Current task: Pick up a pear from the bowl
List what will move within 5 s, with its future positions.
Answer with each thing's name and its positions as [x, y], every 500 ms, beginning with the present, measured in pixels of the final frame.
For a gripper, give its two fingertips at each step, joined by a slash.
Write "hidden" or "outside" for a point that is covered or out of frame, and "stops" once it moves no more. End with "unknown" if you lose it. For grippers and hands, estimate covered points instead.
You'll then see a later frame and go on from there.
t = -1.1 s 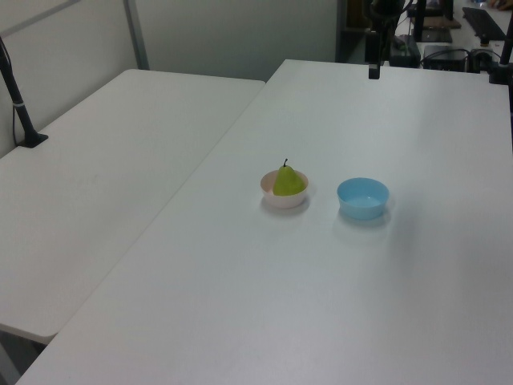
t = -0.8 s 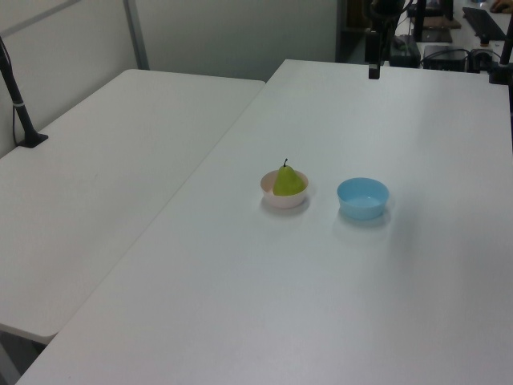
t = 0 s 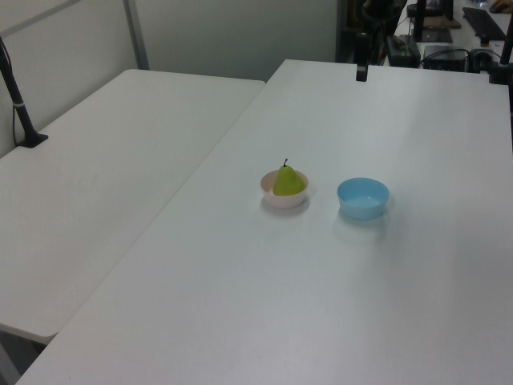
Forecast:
green pear: [289, 183] [289, 183] [289, 183] [289, 183] [289, 183] [289, 183] [289, 183] [288, 183] [286, 184] [283, 173] [286, 154]
gripper: [372, 64]/[362, 80] [351, 83]/[340, 100] [333, 113]/[324, 131] [316, 139]/[307, 158] [303, 153]/[294, 173] [299, 168]/[290, 187] [293, 174]/[285, 192] [292, 179]/[285, 197] [290, 182]/[283, 197] [285, 172]/[279, 186] [290, 150]/[282, 164]

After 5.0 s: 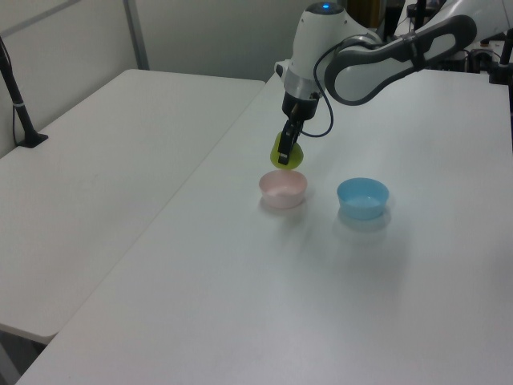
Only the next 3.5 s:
green pear: [286, 152] [301, 127] [306, 132] [305, 137] [302, 141] stops
gripper: [290, 149]/[283, 162] [305, 123]/[297, 134] [309, 126]/[301, 138] [308, 135]/[300, 148] [307, 123]/[296, 140] [321, 96]/[310, 113] [344, 86]/[331, 102] [375, 67]/[363, 83]

